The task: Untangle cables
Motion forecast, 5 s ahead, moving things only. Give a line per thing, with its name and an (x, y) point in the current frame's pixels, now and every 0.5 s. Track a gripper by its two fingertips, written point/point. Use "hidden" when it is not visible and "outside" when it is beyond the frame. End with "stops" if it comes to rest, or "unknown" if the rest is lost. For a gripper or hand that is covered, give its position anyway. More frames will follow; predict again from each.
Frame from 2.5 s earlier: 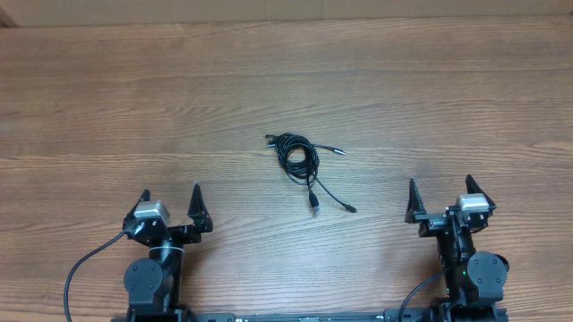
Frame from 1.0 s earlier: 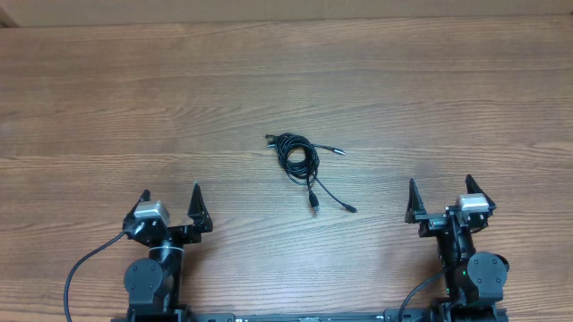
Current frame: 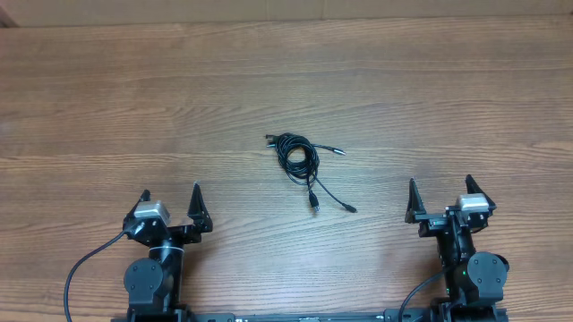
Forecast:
robot's left gripper: (151, 192)/(195, 186) (148, 191)/(193, 184) (128, 188)/(185, 187) (150, 158)/(203, 159) (194, 171)/(217, 160) (233, 163)/(234, 163) (280, 140)/(293, 139) (288, 143)/(305, 143) (276, 142)/(315, 144) (293, 136)/(296, 136) (297, 138)/(297, 138)

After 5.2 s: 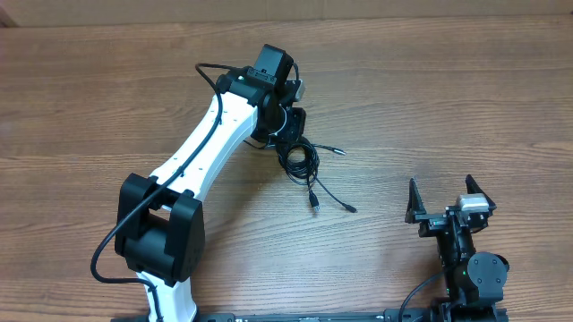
robot's left gripper: (294, 138)/(294, 138) (259, 151)/(299, 148) stops

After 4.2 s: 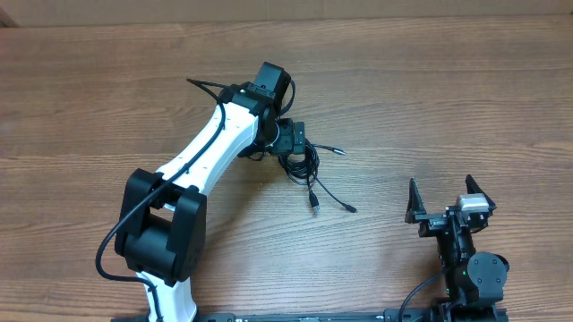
coiled black cable bundle: (303, 163) (303, 163) (303, 163) (303, 163) (303, 163) (303, 163) (303, 163) (298, 166) (290, 171) (283, 173) (277, 175)
robot's left gripper: (258, 151)/(299, 147) (258, 151)/(299, 147) (258, 151)/(299, 147) (258, 151)/(299, 147) (258, 151)/(299, 147) (276, 155)/(276, 155) (275, 160)/(285, 159) (283, 160)/(287, 160) (283, 159)/(283, 159) (256, 161)/(270, 164) (253, 151)/(272, 154)

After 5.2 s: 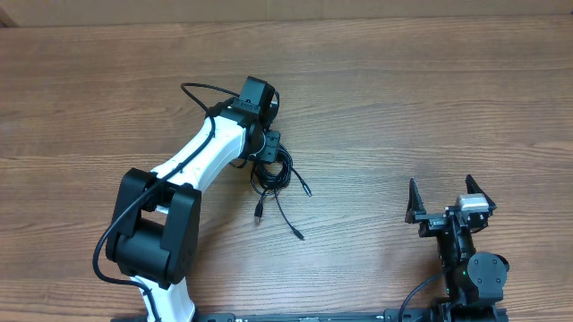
coiled black cable bundle: (274, 175) (274, 175) (278, 178) (285, 178) (293, 174) (299, 172) stops
robot's left gripper: (256, 150)/(269, 152) (257, 152)/(268, 153) (265, 153)/(265, 153) (272, 143)/(272, 143) (280, 144)/(280, 144) (295, 150)/(295, 150) (286, 146)/(301, 154) (300, 156)/(313, 163) (310, 167)/(324, 172) (310, 168)/(315, 169) (296, 166)/(302, 167)
robot's right gripper: (414, 182)/(465, 177) (414, 182)/(465, 177) (397, 187)/(442, 177) (386, 189)/(421, 178) (355, 166)/(374, 165) (341, 176)/(346, 182) (343, 178)/(346, 181) (357, 188)/(359, 190) (364, 186)/(367, 189) stops

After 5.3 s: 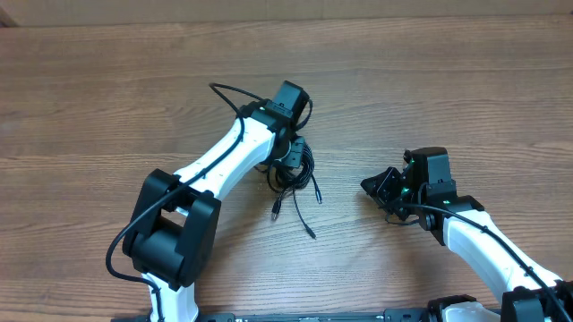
coiled black cable bundle: (293, 174) (293, 174) (283, 161) (275, 155) (276, 156) (277, 157) (278, 159) (276, 164) (275, 168) (270, 169) (269, 169)
robot's left gripper: (277, 158)/(288, 160) (273, 166)/(282, 168) (259, 152)/(260, 153) (248, 130)/(264, 138) (277, 134)/(294, 138) (289, 150)/(301, 152) (292, 158)/(294, 158) (286, 162)/(298, 165) (268, 189)/(288, 195) (237, 189)/(261, 199) (227, 177)/(258, 189)
robot's right gripper: (364, 186)/(367, 189) (364, 186)/(368, 189) (362, 189)/(364, 192) (362, 194)/(364, 196) (350, 190)/(356, 196) (351, 185)/(359, 194) stops

